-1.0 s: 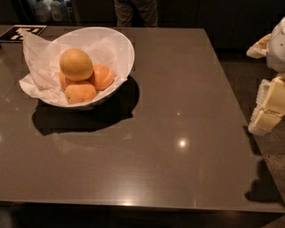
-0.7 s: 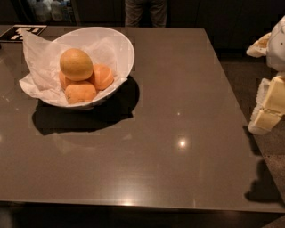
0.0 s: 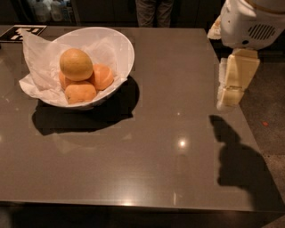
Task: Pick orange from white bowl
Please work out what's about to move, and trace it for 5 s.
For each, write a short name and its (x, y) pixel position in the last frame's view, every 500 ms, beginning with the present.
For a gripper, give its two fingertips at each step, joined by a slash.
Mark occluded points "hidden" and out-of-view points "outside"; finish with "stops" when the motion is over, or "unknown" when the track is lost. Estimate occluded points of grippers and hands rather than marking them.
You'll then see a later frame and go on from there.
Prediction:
robot gripper: (225, 108)/(209, 37) (215, 100)/(201, 31) (181, 79)/(173, 17) (154, 64)/(150, 7) (136, 67)/(131, 10) (117, 72)/(110, 16) (106, 73)/(98, 18) (96, 72)/(88, 20) (83, 74)/(76, 28) (84, 75)/(77, 32) (85, 77)/(78, 36)

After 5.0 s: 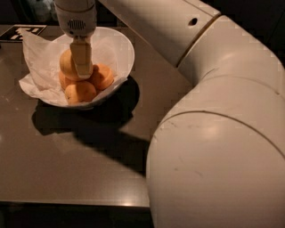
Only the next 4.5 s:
large orange: (76, 65) (76, 65) (76, 65) (76, 65) (76, 65) (76, 65) (76, 65) (78, 57) (80, 51) (84, 56)
robot gripper: (85, 77)/(78, 36) (84, 77)/(77, 38) (81, 78)/(75, 41) (79, 80)/(74, 44) (80, 80)/(75, 47) (80, 80)/(76, 51) (80, 79)/(76, 54) (84, 74)/(79, 46) (86, 71)/(82, 39) (91, 79)/(86, 43)

